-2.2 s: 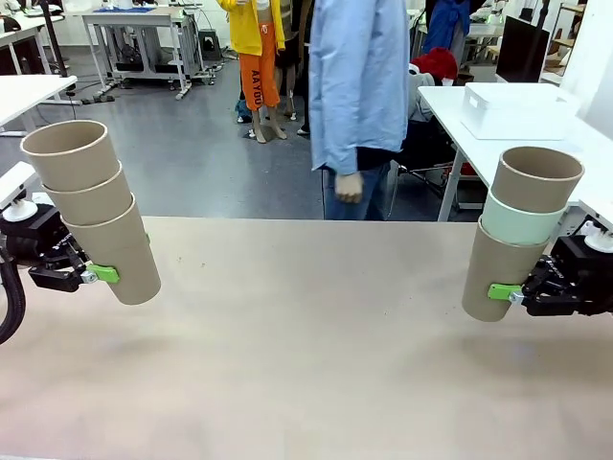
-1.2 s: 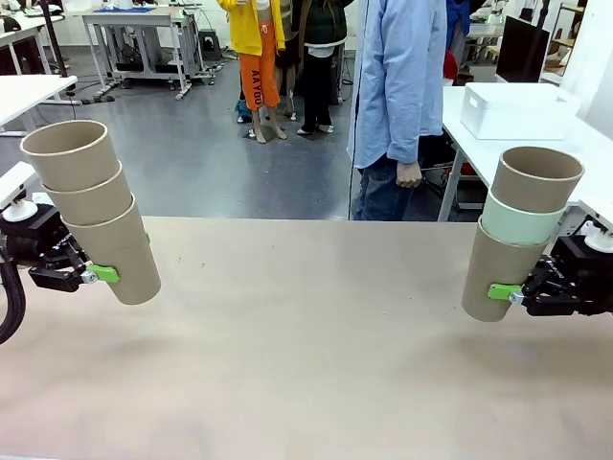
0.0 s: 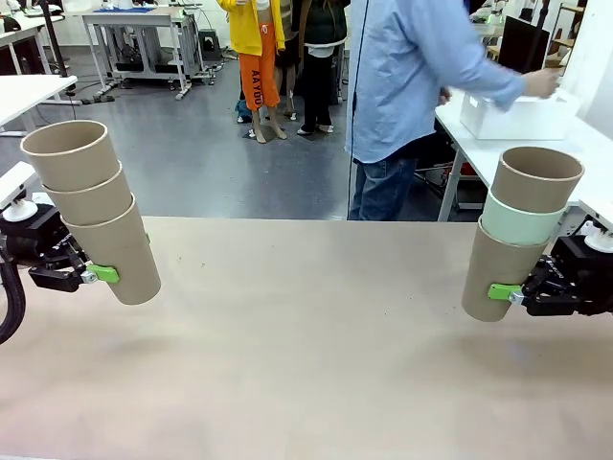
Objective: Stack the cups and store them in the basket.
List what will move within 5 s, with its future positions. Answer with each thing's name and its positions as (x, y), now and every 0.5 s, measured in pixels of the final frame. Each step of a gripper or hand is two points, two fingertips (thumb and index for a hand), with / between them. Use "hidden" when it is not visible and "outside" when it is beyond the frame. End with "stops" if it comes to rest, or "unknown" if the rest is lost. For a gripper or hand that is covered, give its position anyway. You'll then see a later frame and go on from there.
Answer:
white plastic basket: (518, 110) (518, 110) (518, 106) (511, 80) (489, 69) (487, 71) (486, 77) (449, 113) (372, 144) (333, 176) (319, 234)
hand on the left: (558, 75)/(557, 86) (561, 89)/(576, 94) (564, 92)/(579, 99) (543, 71)/(545, 81) (513, 57)/(514, 67) (503, 65)/(496, 73) (492, 71)/(483, 80) (409, 102)/(397, 112) (290, 118)/(286, 135) (246, 145)/(236, 157) (219, 199)/(206, 209)
hand on the right: (449, 94)/(444, 103) (471, 88)/(470, 100) (472, 82)/(470, 94) (472, 54)/(482, 58) (469, 35)/(471, 48) (478, 38)/(476, 49) (496, 40)/(497, 54) (495, 71)/(492, 88) (443, 103)/(439, 124) (420, 143)/(415, 161) (421, 200)/(424, 212)

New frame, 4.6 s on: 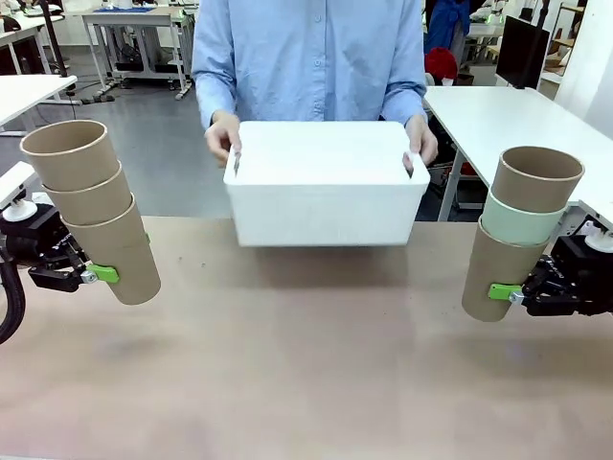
white plastic basket: (326, 182) (317, 247) (313, 285) (314, 286) (314, 285) (315, 280) stops
hand on the left: (238, 150)/(226, 161) (214, 211)/(201, 221) (201, 246)/(187, 257) (201, 245)/(188, 257) (200, 244)/(186, 257) (202, 240)/(189, 253) (203, 236)/(191, 249) (203, 231)/(191, 244) (204, 230)/(191, 244) (209, 219)/(196, 236) (213, 207)/(202, 228)
hand on the right: (415, 150)/(410, 169) (423, 212)/(427, 223) (430, 250)/(439, 255) (432, 252)/(440, 257) (431, 251)/(439, 256) (431, 245)/(440, 250) (433, 240)/(442, 245) (435, 236)/(444, 242) (436, 250)/(444, 255) (436, 263)/(444, 268) (436, 272)/(444, 278)

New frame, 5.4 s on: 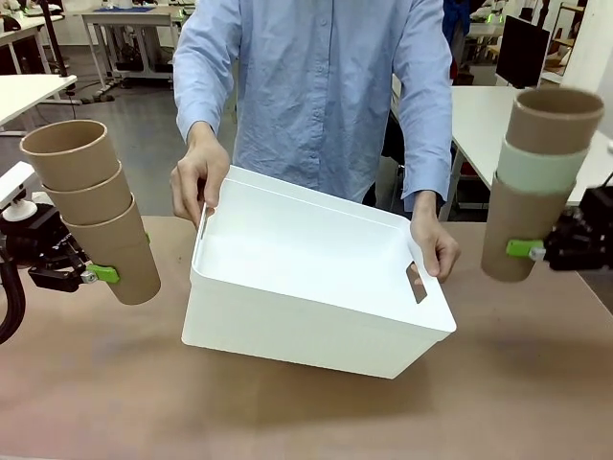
stack of brown and mint cups: (535, 182) (465, 162) (341, 206) (328, 254) (326, 254) (313, 267) (305, 279) (303, 288) (314, 302) (326, 313) (331, 308)
hand on the left: (211, 205)/(199, 226) (215, 206)/(203, 227) (217, 205)/(207, 226) (214, 206)/(202, 226) (215, 209)/(203, 228) (214, 211)/(202, 229) (212, 214)/(201, 229) (209, 216)/(197, 230) stops
hand on the right: (433, 273)/(441, 279) (435, 272)/(442, 279) (436, 272)/(443, 279) (429, 275)/(438, 283) (429, 276)/(439, 284) (430, 278)/(439, 285) (430, 280)/(437, 287) (426, 281)/(434, 288) (424, 283)/(431, 288) (432, 274)/(439, 280) (438, 260)/(445, 267)
robot's right gripper: (486, 220)/(504, 248) (449, 184)/(454, 215) (365, 236)/(359, 274) (356, 270)/(350, 310) (353, 269)/(348, 309) (338, 269)/(333, 304) (331, 291)/(327, 326) (331, 296)/(325, 334) (332, 282)/(326, 320) (391, 216)/(388, 252) (496, 193)/(510, 223)

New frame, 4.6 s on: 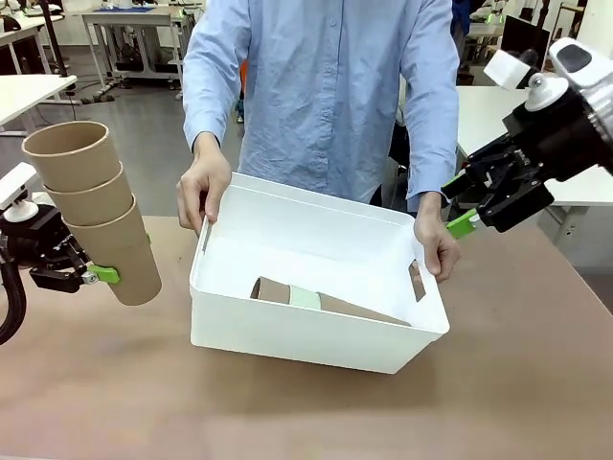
stack of brown cups: (98, 211) (98, 211) (98, 211) (98, 211) (98, 211) (98, 211) (98, 211) (96, 203) (100, 176) (157, 130) (247, 145)
stack of brown and mint cups: (329, 315) (331, 307) (332, 298) (331, 299) (329, 299) (325, 297) (307, 306) (294, 314) (290, 314) (282, 313) (276, 314)
white plastic basket: (314, 277) (316, 271) (321, 264) (319, 266) (318, 266) (321, 265) (324, 268) (322, 271) (316, 271) (306, 271) (300, 271)
hand on the left: (211, 220)/(198, 232) (208, 218)/(195, 230) (207, 215)/(194, 227) (206, 217)/(194, 229) (204, 220)/(192, 232) (200, 234)/(188, 246) (201, 252)/(189, 262) (200, 257)/(188, 267) (196, 256)/(183, 267) (188, 254)/(176, 265) (183, 253)/(170, 264)
hand on the right: (434, 271)/(441, 278) (439, 258)/(446, 264) (445, 238)/(454, 246) (444, 239)/(452, 248) (443, 236)/(452, 245) (443, 214)/(454, 223) (441, 209)/(451, 218) (438, 215)/(448, 223) (433, 218)/(443, 226) (424, 220)/(433, 228) (420, 222)/(429, 229)
robot's left gripper: (119, 275)/(148, 240) (119, 275)/(148, 240) (119, 275)/(148, 240) (119, 275)/(148, 240) (119, 275)/(148, 240) (119, 275)/(148, 240) (119, 275)/(148, 240) (119, 275)/(148, 240) (106, 239)/(139, 208) (148, 188)/(174, 165) (223, 210)/(239, 186)
robot's right gripper: (419, 205)/(420, 239) (521, 193)/(537, 222) (532, 196)/(547, 224) (537, 201)/(554, 228) stops

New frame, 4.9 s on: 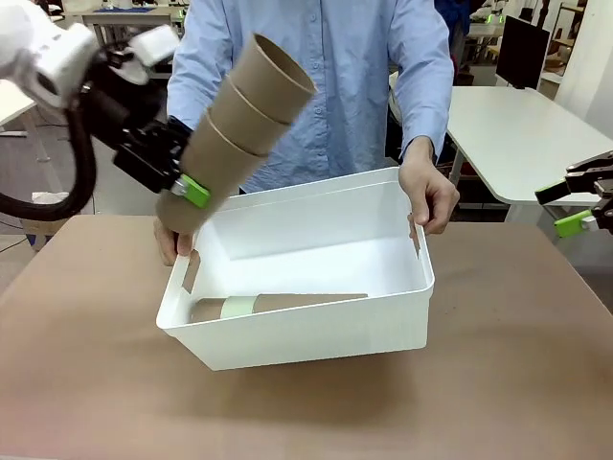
stack of brown cups: (237, 133) (288, 190) (302, 218) (302, 239) (303, 248) (299, 257) (284, 264) (286, 261) (287, 257) (290, 254) (295, 242)
stack of brown and mint cups: (276, 313) (274, 315) (272, 313) (271, 309) (272, 304) (277, 303) (278, 303) (279, 297) (281, 293) (283, 289) hidden
white plastic basket: (301, 271) (298, 272) (296, 270) (292, 265) (291, 260) (299, 261) (298, 262) (304, 259) (309, 257) (312, 256) (317, 244)
hand on the left: (183, 253)/(170, 264) (181, 255)/(168, 265) (180, 253)/(166, 263) (180, 249)/(167, 258) (180, 244)/(168, 254) (186, 243)/(172, 253) (186, 242)/(173, 253) (190, 229)/(177, 240) (194, 219)/(181, 229) (198, 212)/(186, 222) (204, 199)/(192, 210)
hand on the right: (420, 221)/(429, 229) (419, 223)/(428, 231) (416, 222)/(424, 229) (410, 218)/(419, 226) (408, 214)/(417, 221) (413, 216)/(421, 223) (414, 216)/(421, 223) (425, 219)/(433, 226) (433, 222)/(442, 229) (438, 223)/(446, 230) (441, 210)/(450, 219)
robot's left gripper: (209, 200)/(227, 177) (258, 244)/(269, 217) (272, 259)/(278, 232) (274, 273)/(277, 245) (275, 282)/(277, 251) (278, 276)/(279, 244) (258, 222)/(266, 195) (169, 162)/(190, 139) (57, 144)/(89, 120) (48, 155)/(82, 130) (48, 154)/(81, 128)

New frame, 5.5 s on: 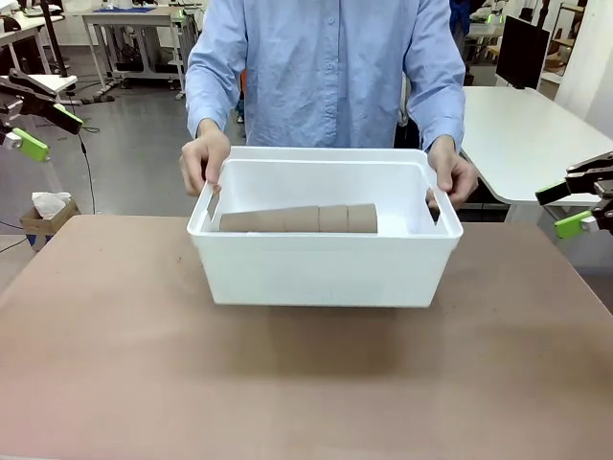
stack of brown cups: (301, 223) (304, 175) (299, 167) (317, 156) (335, 145) (391, 128) (451, 102) hidden hidden hidden hidden
white plastic basket: (324, 226) (324, 174) (316, 166) (332, 155) (348, 145) (401, 127) (456, 101) (485, 90) (508, 92) (530, 106) (538, 114)
hand on the left: (212, 182)/(200, 194) (230, 131)/(219, 142) (236, 129)/(226, 139) (251, 123)/(246, 136) (266, 117)/(265, 134) (338, 113)/(332, 122) (430, 97)/(420, 101) (490, 86)/(481, 92) (530, 87)/(525, 96) (556, 100)/(552, 110) (566, 109)/(561, 119)
hand on the right: (444, 188)/(452, 199) (424, 143)/(432, 154) (402, 137)/(410, 148) (409, 120)/(413, 135) (416, 102)/(415, 122) (453, 84)/(451, 102) (487, 61)/(485, 77) (491, 50)/(491, 65) (490, 52)/(490, 65) (511, 68)/(509, 79) (521, 78)/(516, 84)

